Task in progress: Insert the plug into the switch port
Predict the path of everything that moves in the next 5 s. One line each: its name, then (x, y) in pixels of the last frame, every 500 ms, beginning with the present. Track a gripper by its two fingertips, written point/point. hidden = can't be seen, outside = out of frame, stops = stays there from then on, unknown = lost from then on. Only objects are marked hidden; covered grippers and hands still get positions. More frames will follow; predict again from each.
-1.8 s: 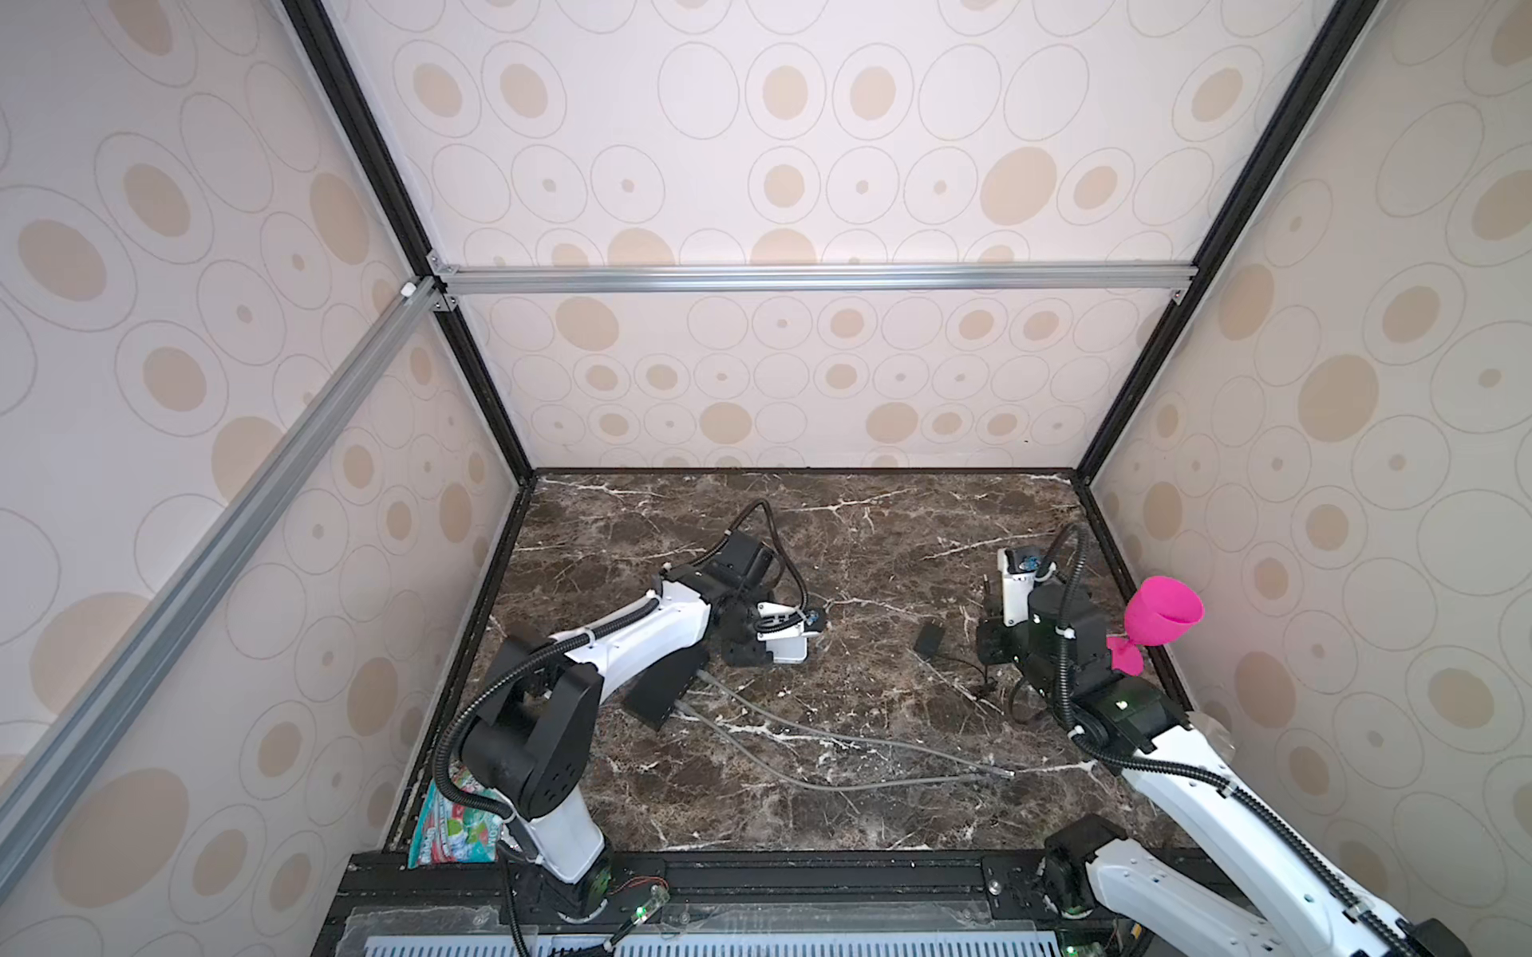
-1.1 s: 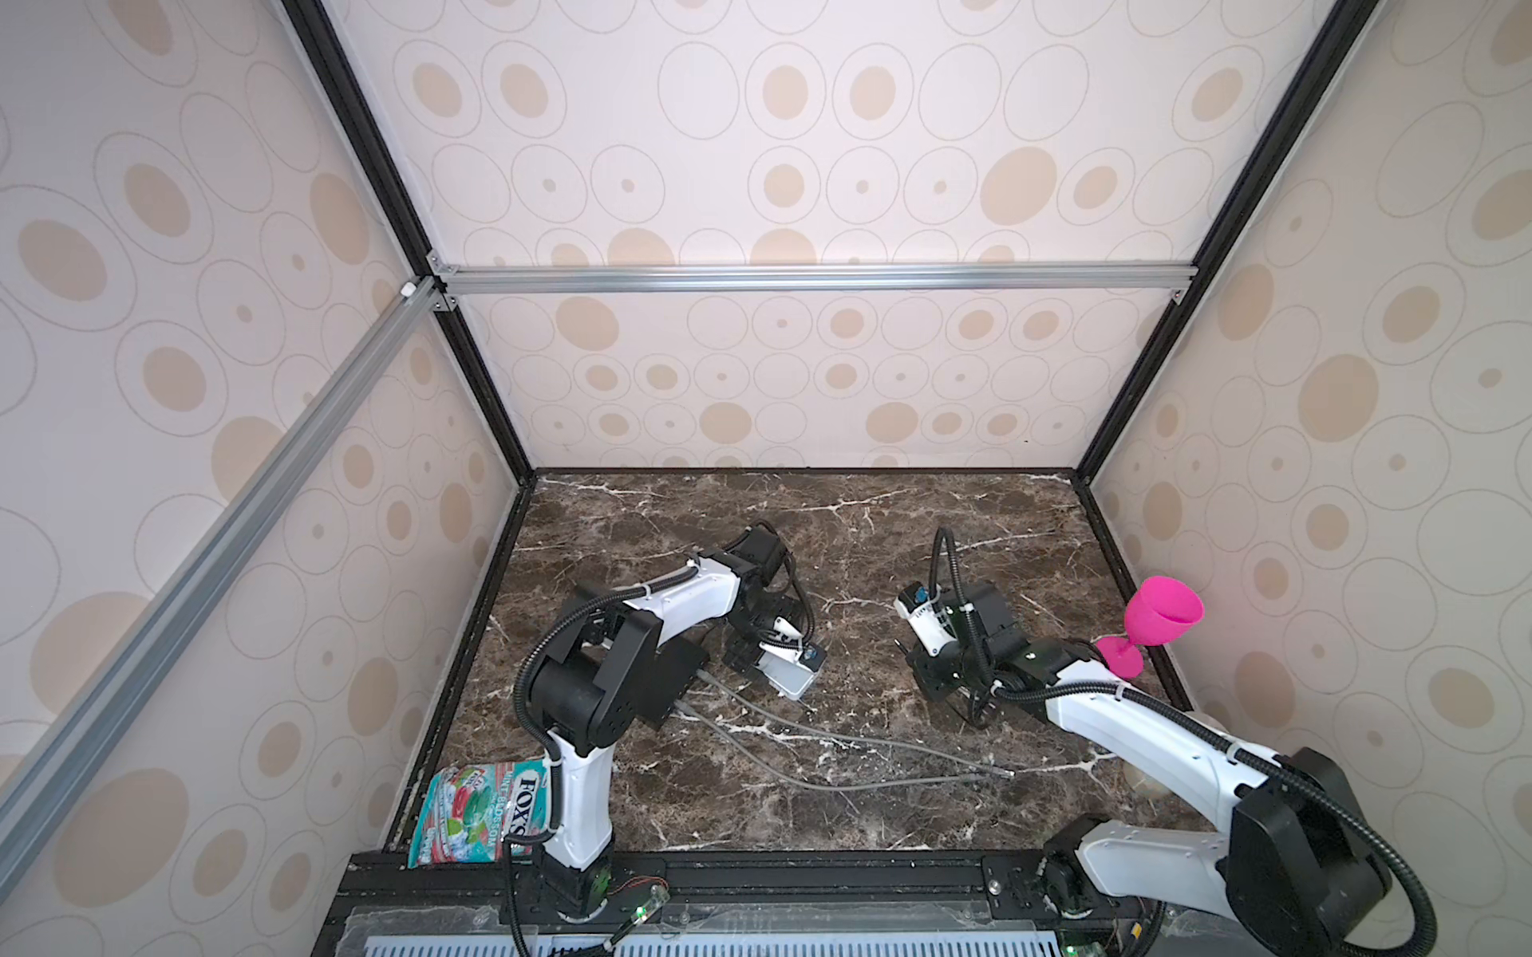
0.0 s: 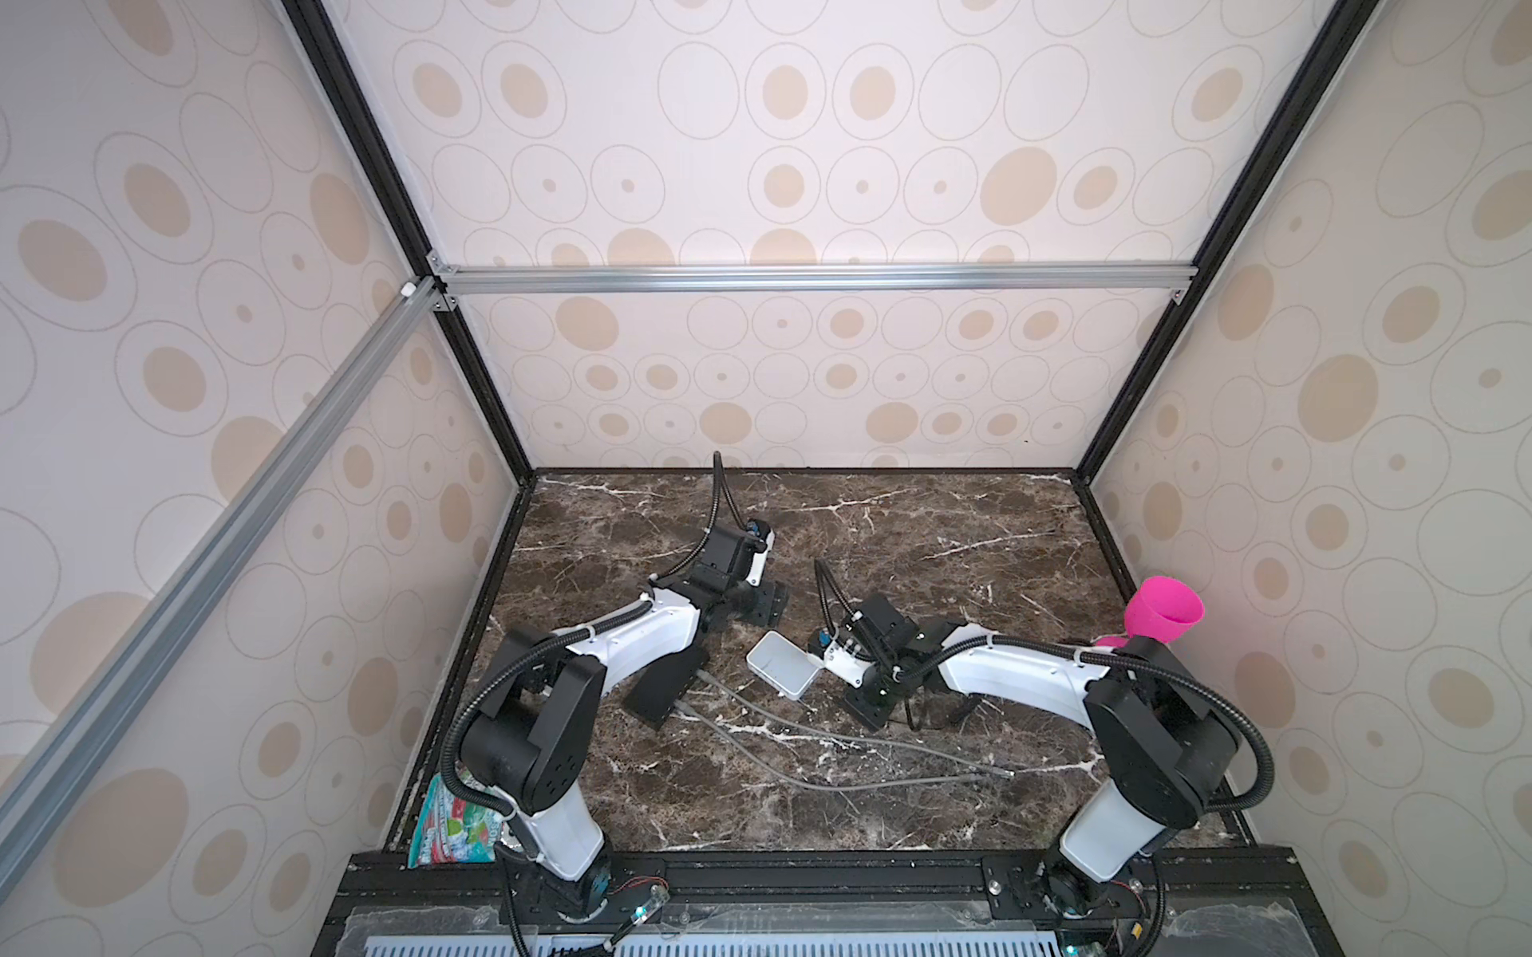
left gripper: (764, 627)/(780, 610) (759, 646)/(780, 632) (761, 656)/(783, 642) (759, 663)/(783, 648) (759, 664)/(783, 649) (759, 664)/(783, 650) (759, 665)/(783, 651) (762, 668)/(784, 652) (764, 670)/(785, 653) (771, 675)/(792, 657) (788, 686)/(806, 666)
right gripper: (866, 727)/(847, 706) (855, 718)/(840, 703) (842, 708)/(831, 696) (840, 706)/(831, 696) (839, 705)/(830, 695) (839, 704)/(829, 695) (838, 703)/(828, 693) (835, 697)/(825, 687) (832, 690)/(822, 681) (837, 680)/(827, 670) (850, 666)/(840, 655)

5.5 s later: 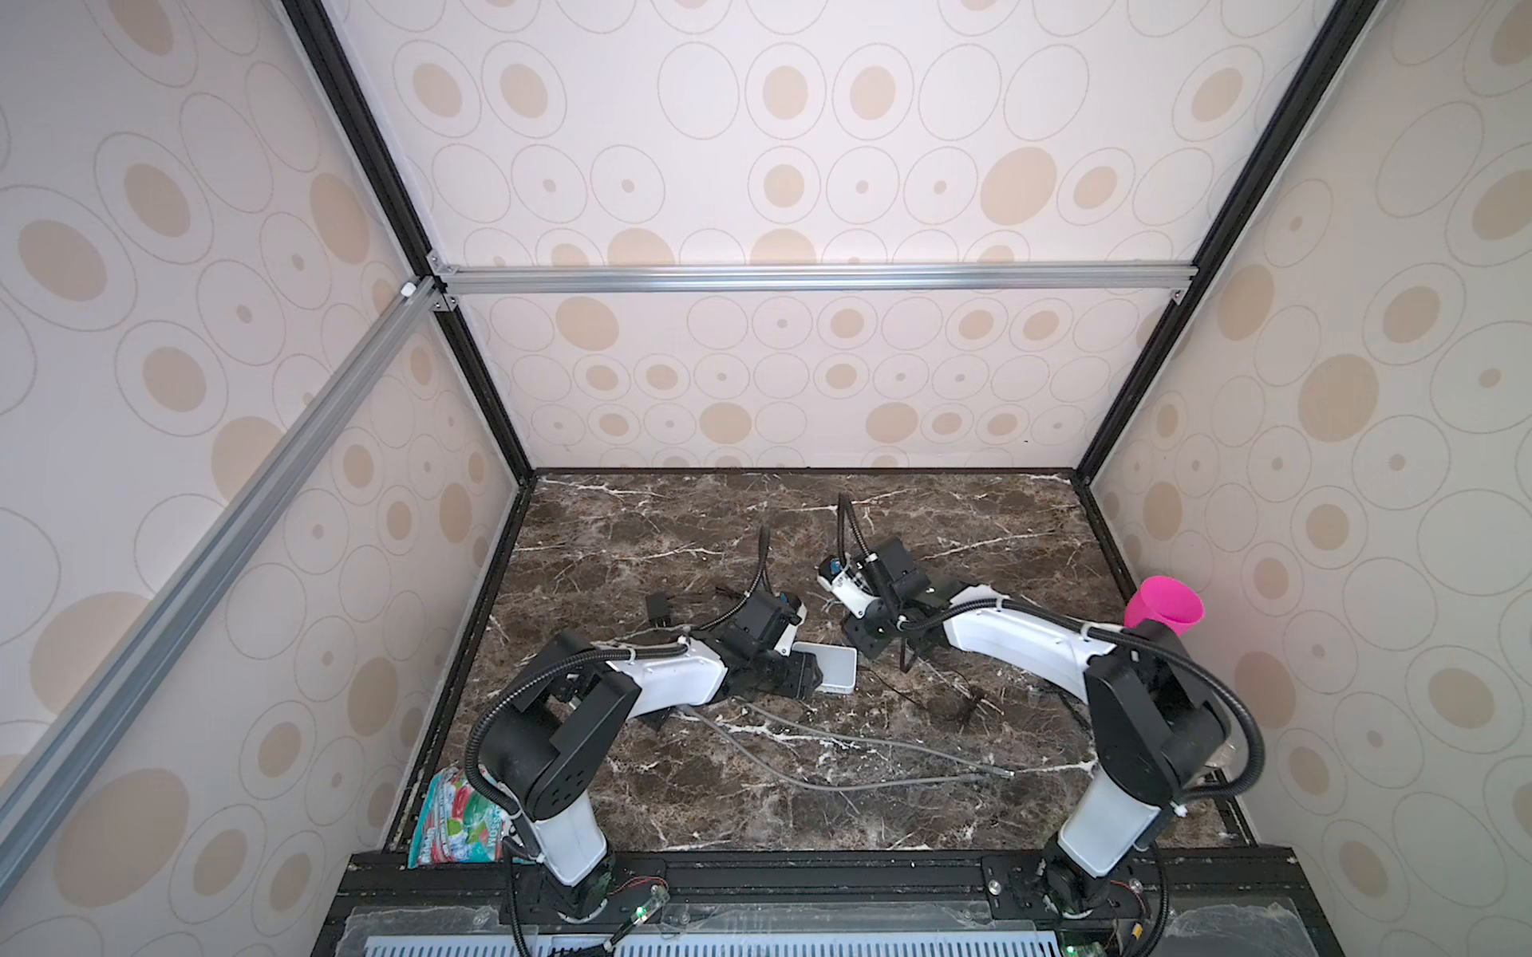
black coiled ethernet cable: (1070, 677) (1070, 677) (1070, 677) (1070, 677) (1070, 677) (1070, 677) (1070, 677) (1070, 677) (1070, 677) (1055, 669) (991, 653)
black power adapter with thin cord: (936, 665) (938, 665) (936, 665) (932, 657) (872, 596) (830, 570) (809, 562) stops
left gripper: (804, 696)/(819, 675) (816, 682)/(835, 658) (762, 690)/(784, 658) (727, 714)/(752, 671) (715, 722)/(741, 671) (723, 721)/(748, 674) (743, 713)/(764, 673) (763, 702)/(782, 664) stops
right gripper: (862, 653)/(852, 641) (924, 656)/(912, 641) (922, 656)/(910, 641) (912, 642)/(902, 630) (829, 585)/(820, 573) (832, 544)/(823, 526) (912, 562)/(901, 538) (1025, 648)/(1011, 626) (1036, 681)/(1022, 661) (1022, 674)/(1014, 663) (982, 637)/(975, 627)

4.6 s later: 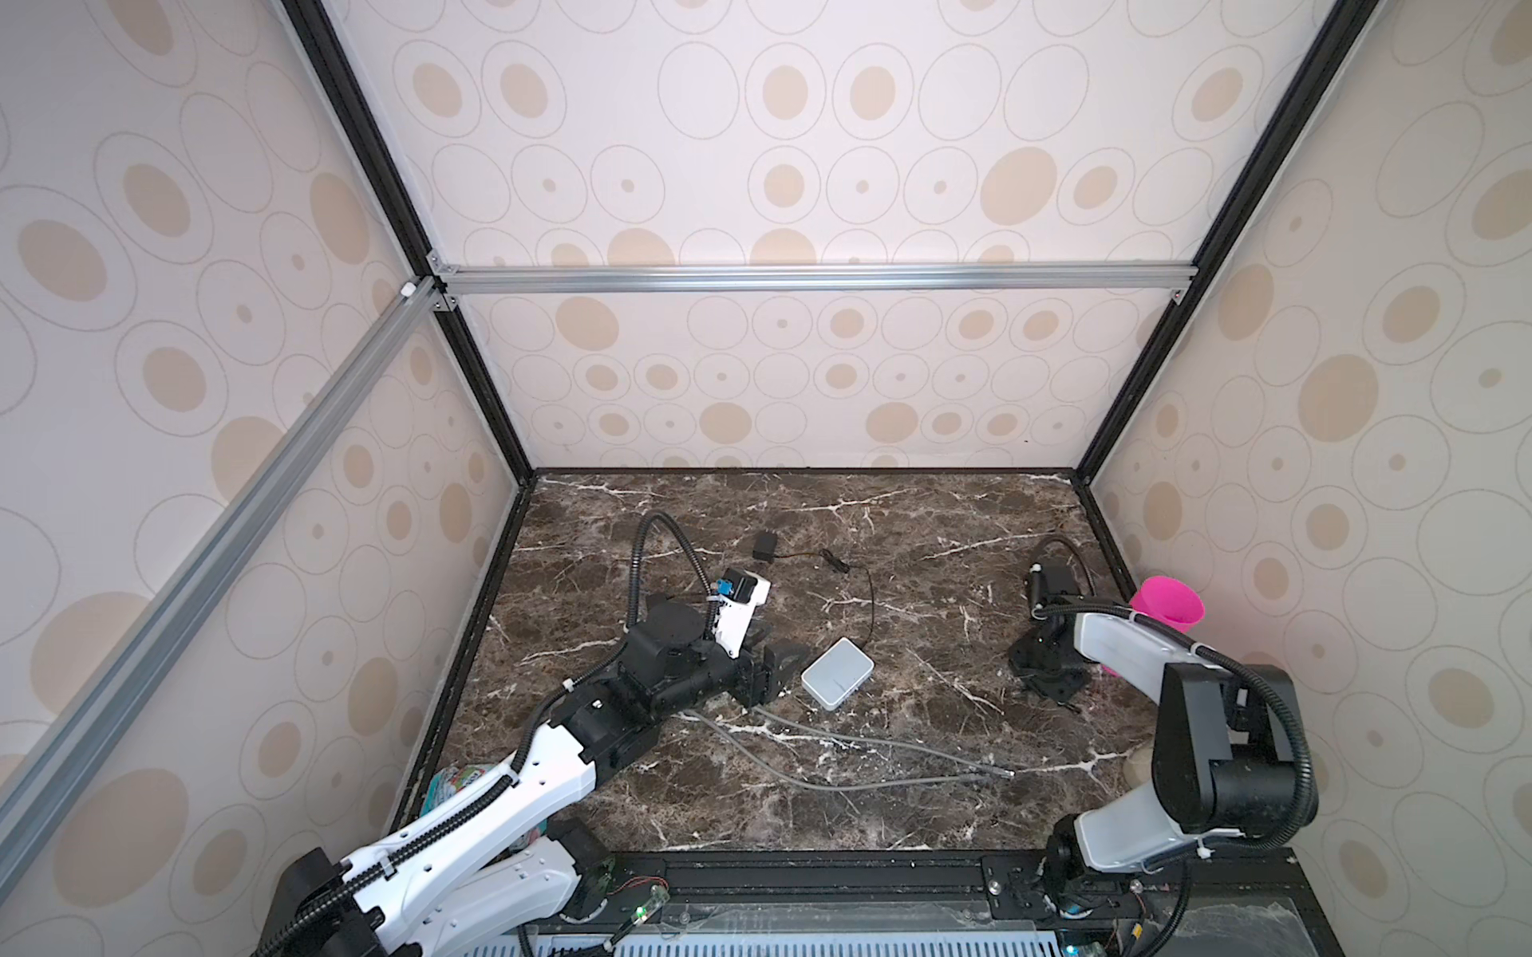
black coiled ethernet cable: (1053, 668) (981, 651) (981, 651) (974, 639) (983, 616) (970, 660) (969, 663) (969, 663) (966, 648) (962, 632) (944, 632)
left gripper: (764, 703)/(780, 663) (764, 703)/(780, 663) (764, 703)/(780, 663) (775, 703)/(792, 665) (825, 708)/(855, 672) (833, 701)/(864, 663) (820, 703)/(857, 663) (805, 712)/(850, 667) (808, 711)/(854, 666) (812, 708)/(859, 665) (819, 684)/(861, 648)
right gripper: (1020, 672)/(1012, 663) (977, 632)/(969, 622) (989, 648)/(981, 639) (991, 641)/(984, 632) (1004, 630)/(997, 620) (999, 661)/(989, 644) (1000, 656)/(989, 635) (996, 662)/(986, 647) (998, 655)/(990, 643) (1001, 646)/(993, 636) (984, 659)/(978, 649)

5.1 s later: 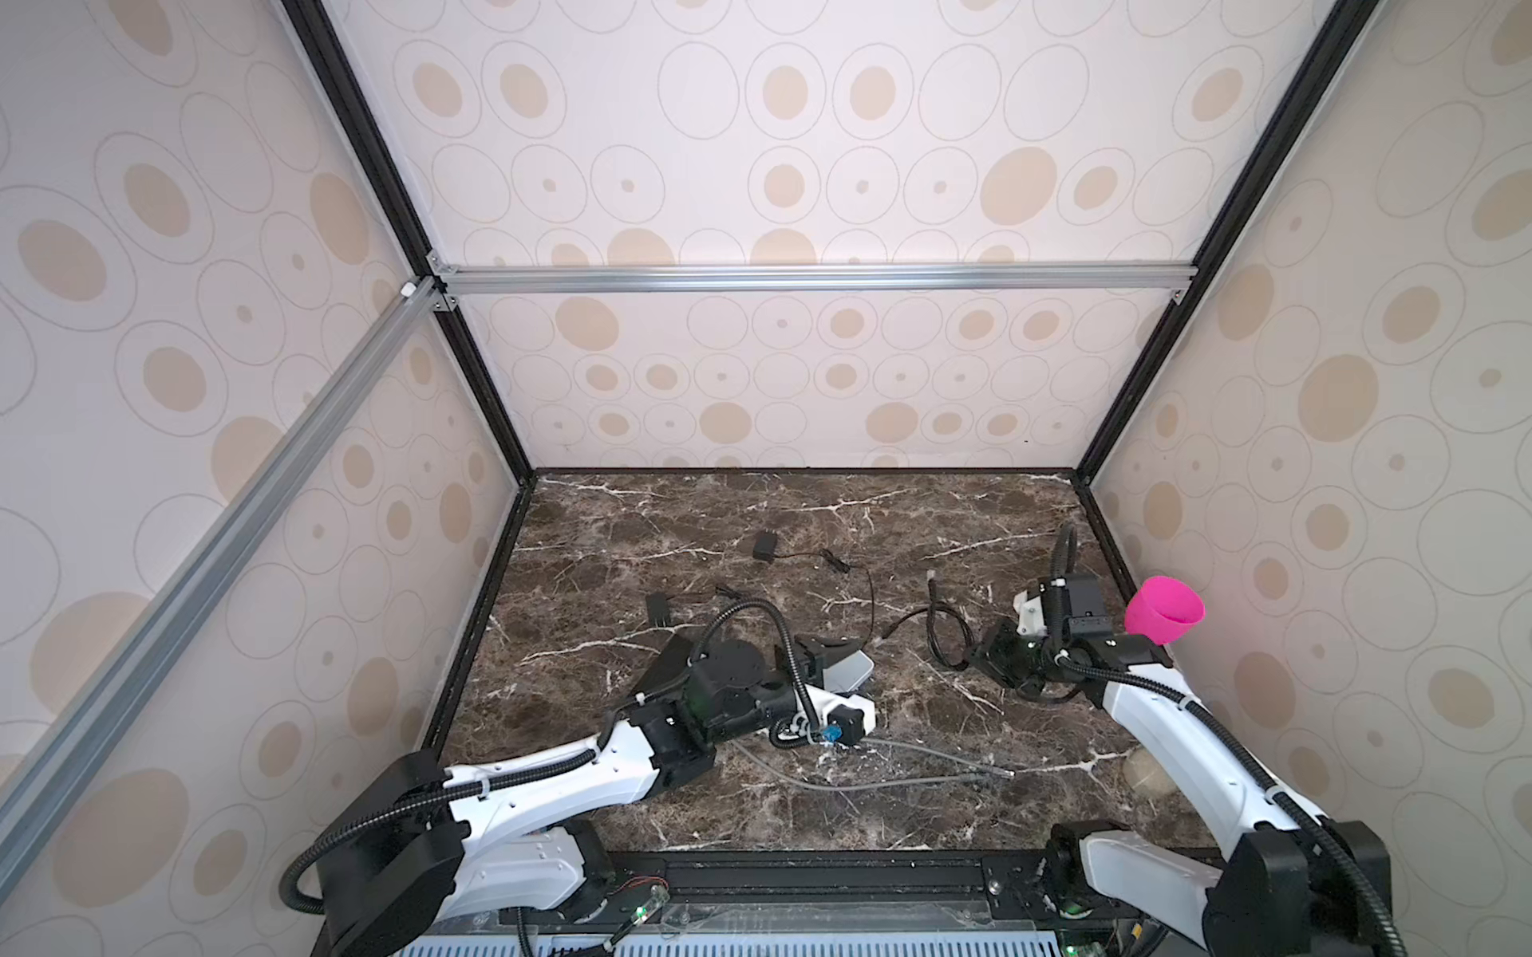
left gripper: (821, 677)/(862, 644) (826, 668)/(857, 634) (836, 668)/(863, 634) (843, 663)/(863, 638) (849, 655)/(862, 641) stops
right gripper: (979, 663)/(974, 653) (965, 668)/(960, 658) (954, 675)/(949, 665) stops

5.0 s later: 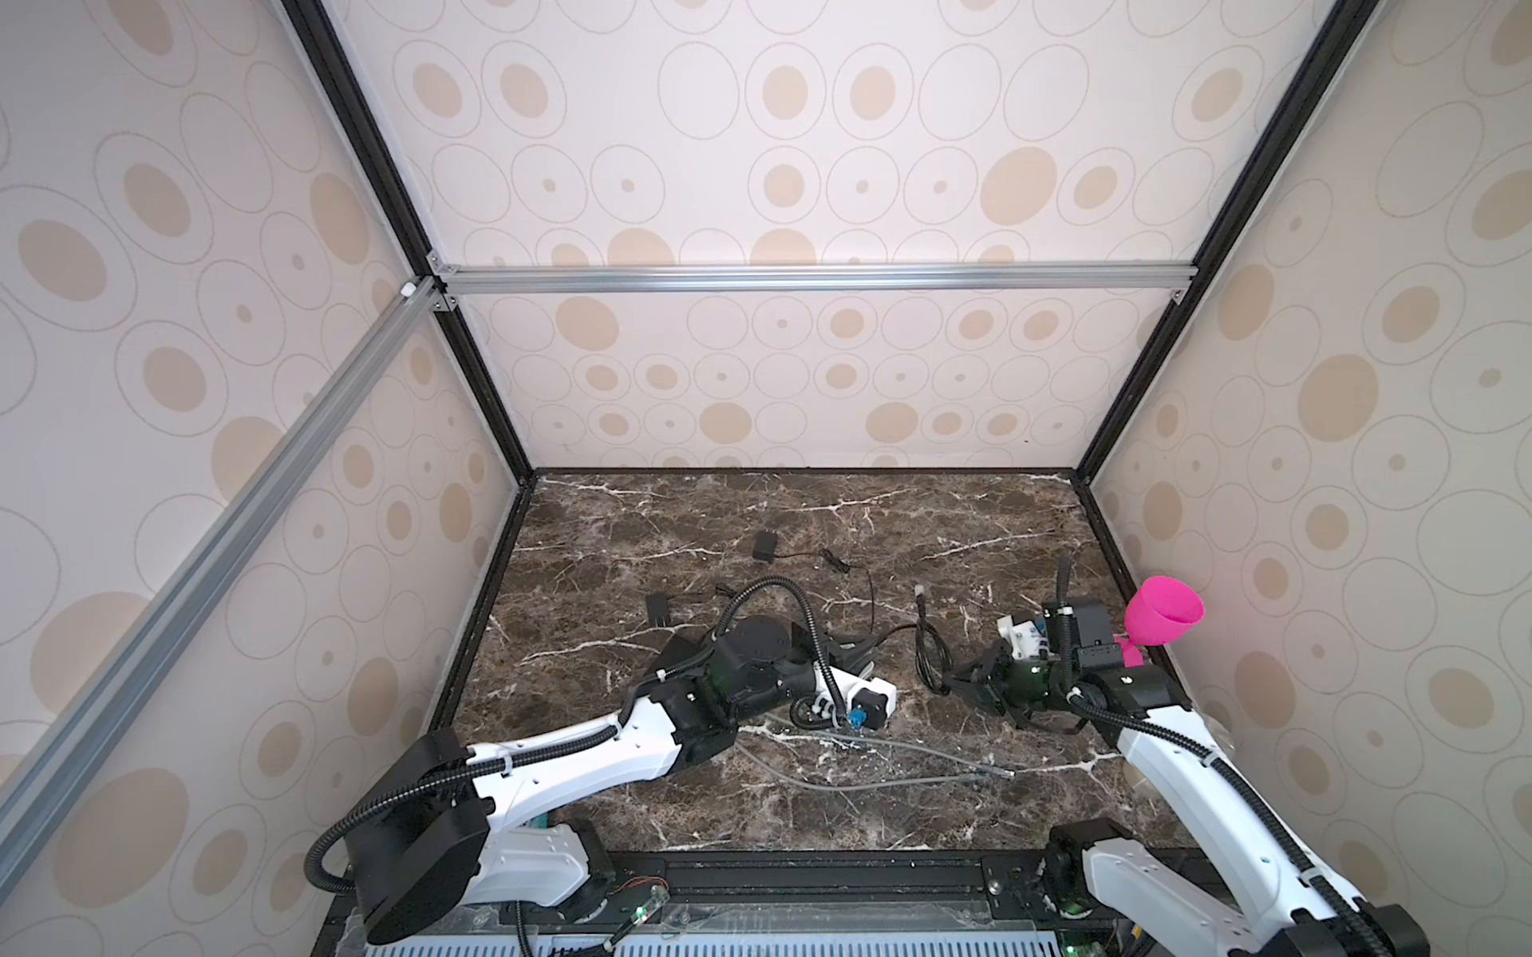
small white network switch: (838, 672) (838, 672) (838, 672) (838, 672) (838, 672) (838, 672) (838, 672) (838, 672) (844, 666) (868, 640) (874, 636)
black coiled ethernet cable: (919, 648) (900, 679) (902, 727) (899, 746) (898, 749) (897, 746) (908, 732) (924, 715) (928, 711) stops
left gripper: (857, 656)/(864, 646) (852, 660)/(859, 651) (834, 679)/(837, 670) (843, 693)/(845, 683) (842, 693)/(844, 682) (826, 687)/(831, 666) (797, 689)/(814, 655) (799, 710)/(823, 681) (811, 722)/(831, 691) (833, 693)/(852, 663) (815, 657)/(833, 632)
right gripper: (950, 684)/(946, 675) (955, 658)/(948, 639) (902, 686)/(907, 657) (870, 699)/(875, 678) (850, 697)/(851, 684) (846, 691)/(846, 682) (875, 677)/(873, 668) (921, 664)/(916, 655) stops

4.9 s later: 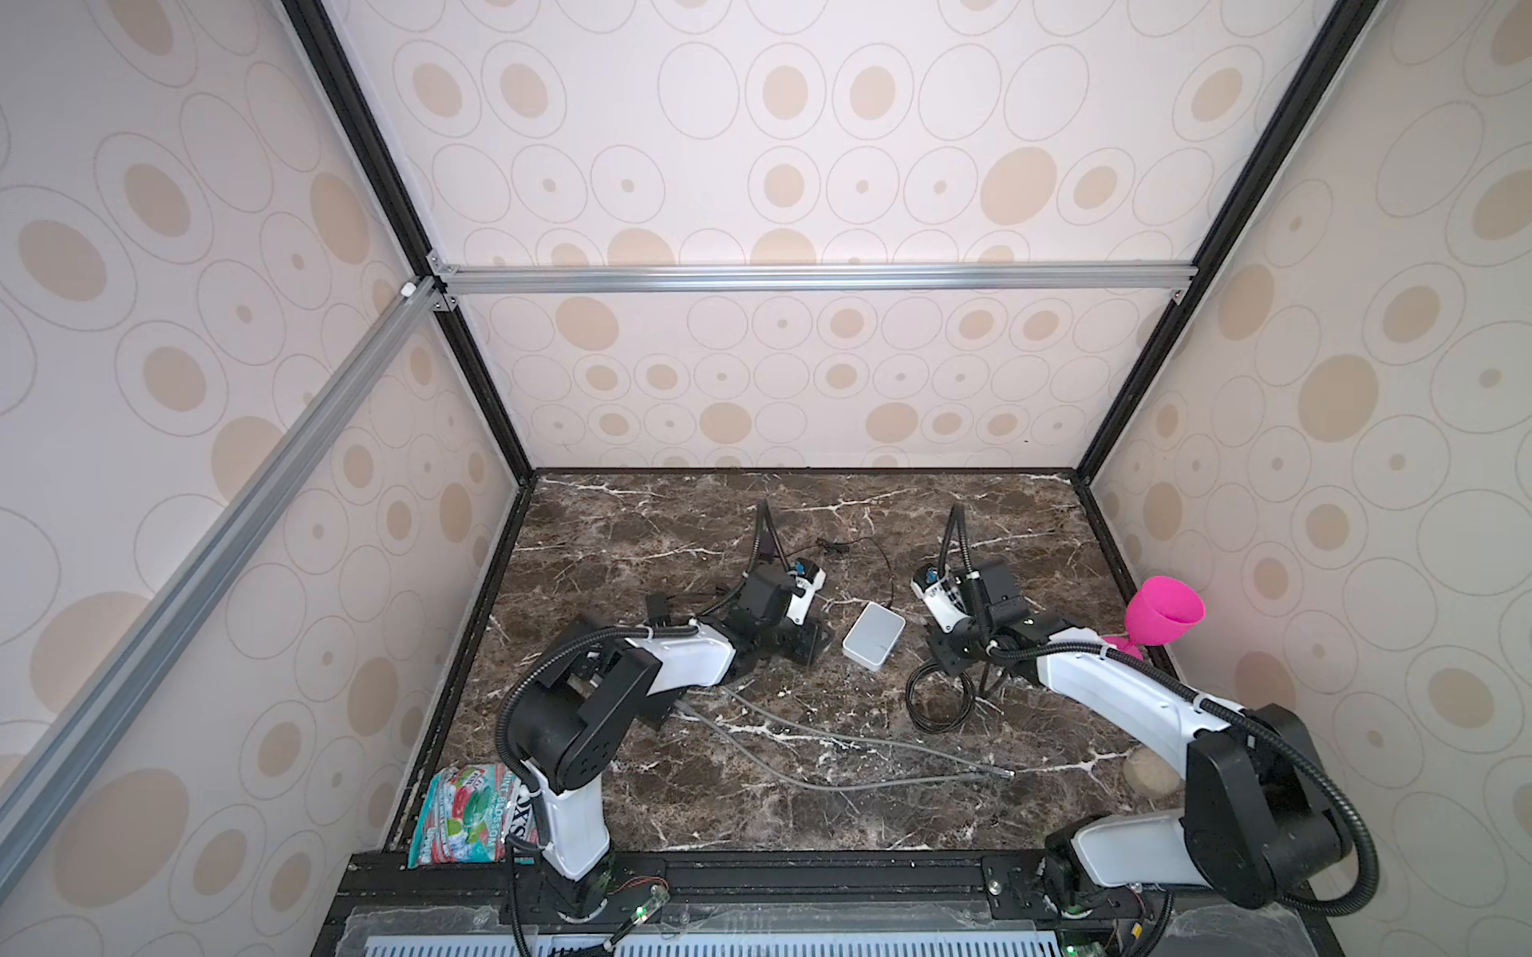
black coiled ethernet cable: (938, 694) (929, 715) (922, 715) (921, 713) (919, 713) (916, 713) (921, 703) (927, 707) (915, 705) (892, 705) (875, 711)
left gripper: (807, 665)/(823, 639) (831, 647)/(851, 623) (840, 648)/(862, 624) (842, 648)/(863, 624) (836, 647)/(856, 623) (831, 646)/(848, 622) (817, 649)/(834, 625) (822, 645)/(839, 622) (814, 642)/(830, 616) (797, 645)/(815, 618) (785, 653)/(804, 625)
right gripper: (936, 653)/(931, 644) (923, 673)/(919, 663) (914, 675)/(910, 665) (914, 672)/(909, 663) (911, 671)/(907, 662) (909, 670)/(904, 661) (920, 664)/(915, 654) (925, 667)/(920, 658) (906, 663)/(902, 653) (883, 662)/(878, 653) (876, 666)/(871, 657)

